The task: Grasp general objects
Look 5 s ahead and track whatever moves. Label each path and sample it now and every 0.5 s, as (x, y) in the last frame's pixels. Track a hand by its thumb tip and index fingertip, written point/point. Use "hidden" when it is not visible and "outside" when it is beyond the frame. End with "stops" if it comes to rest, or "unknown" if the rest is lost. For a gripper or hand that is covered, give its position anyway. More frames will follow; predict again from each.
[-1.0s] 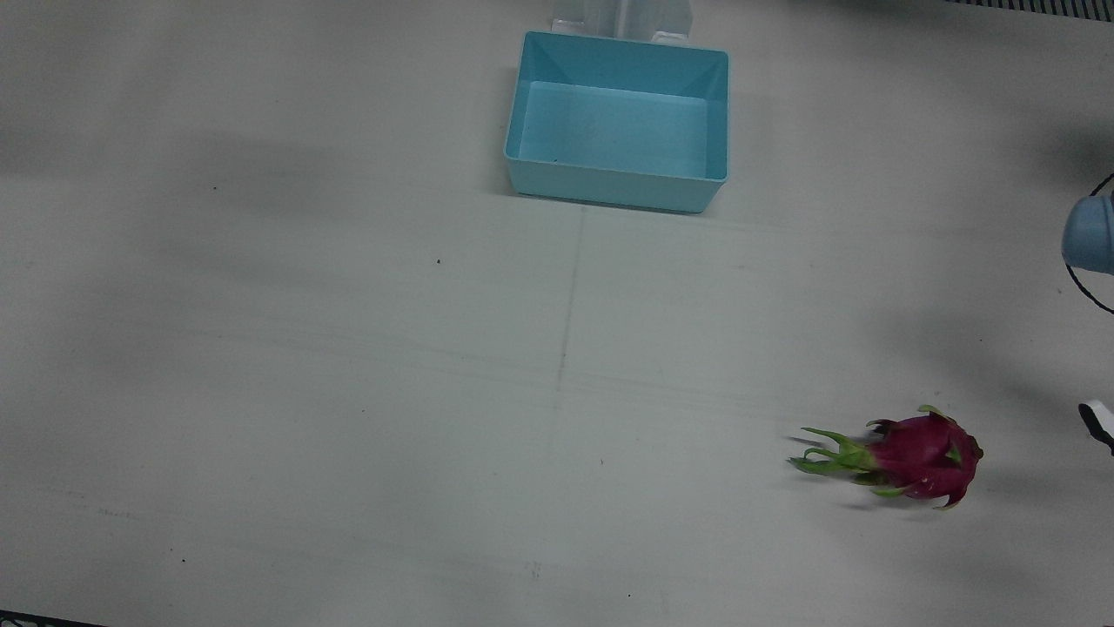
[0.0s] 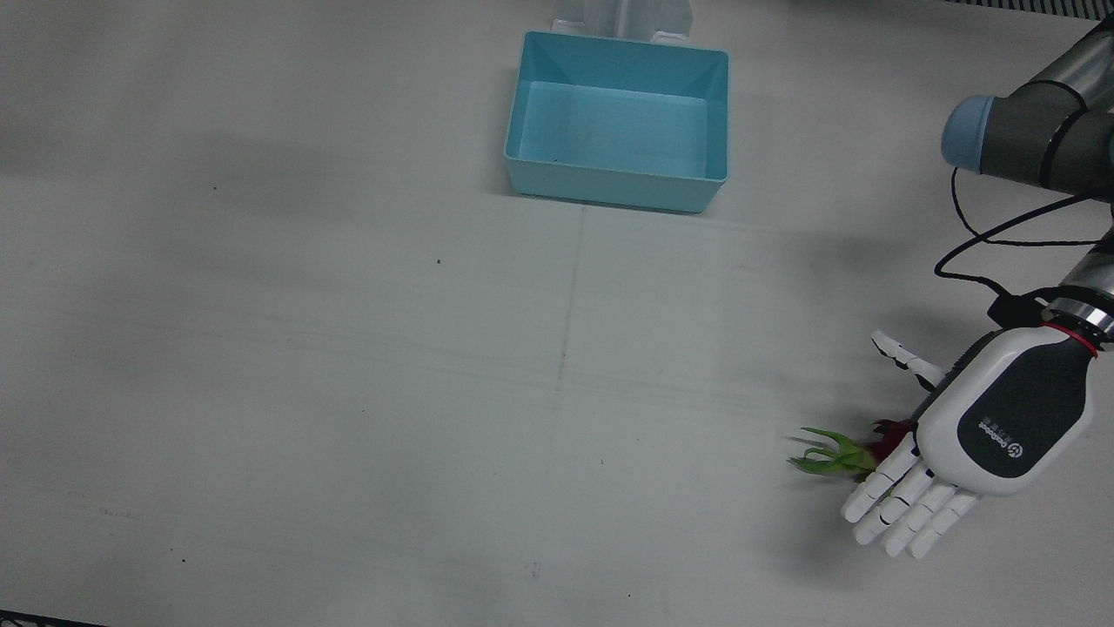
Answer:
red dragon fruit: (905, 458) (905, 458) (902, 457) (896, 453) (891, 450) (888, 445) (884, 435) (881, 425) (836, 366) (764, 273) (692, 180)
white robot hand: (875, 336)/(848, 514) (890, 358)/(866, 527) (894, 377)/(877, 536) (882, 393)/(877, 539) (874, 398)/(883, 534) (874, 395)/(889, 521) (882, 388)/(889, 505) (891, 382)/(889, 489) (855, 326)/(837, 425) (788, 237)/(749, 330) (721, 147)/(662, 235)

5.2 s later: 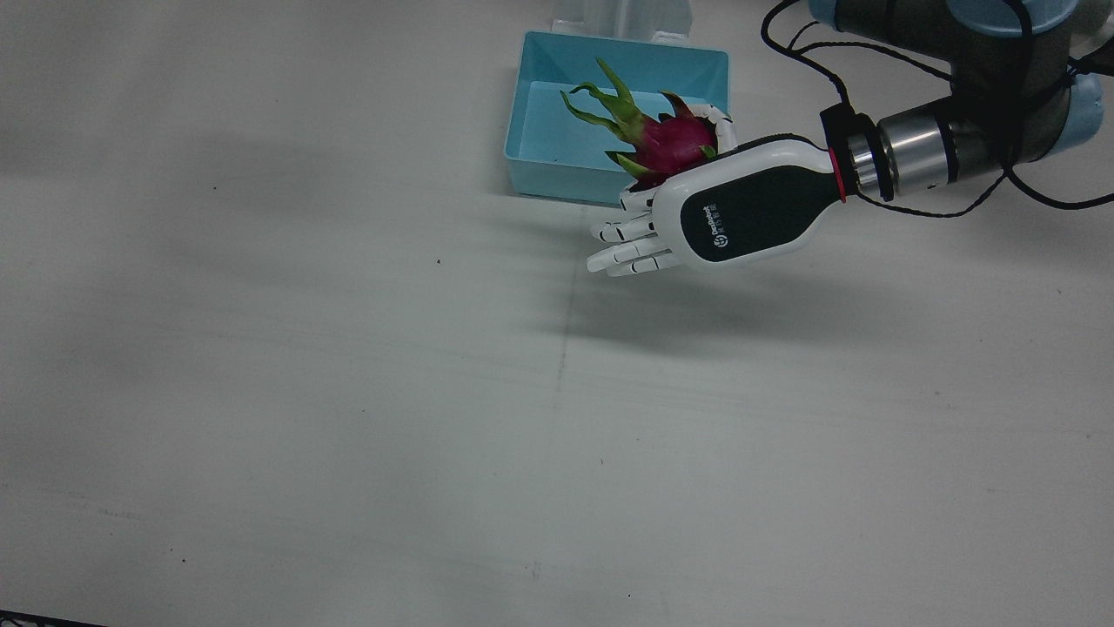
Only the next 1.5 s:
red dragon fruit: (663, 143) (648, 109) (634, 74) (625, 54)
white robot hand: (694, 111)/(627, 197) (680, 79)/(611, 159) (665, 47)/(596, 122) (656, 28)/(587, 99)

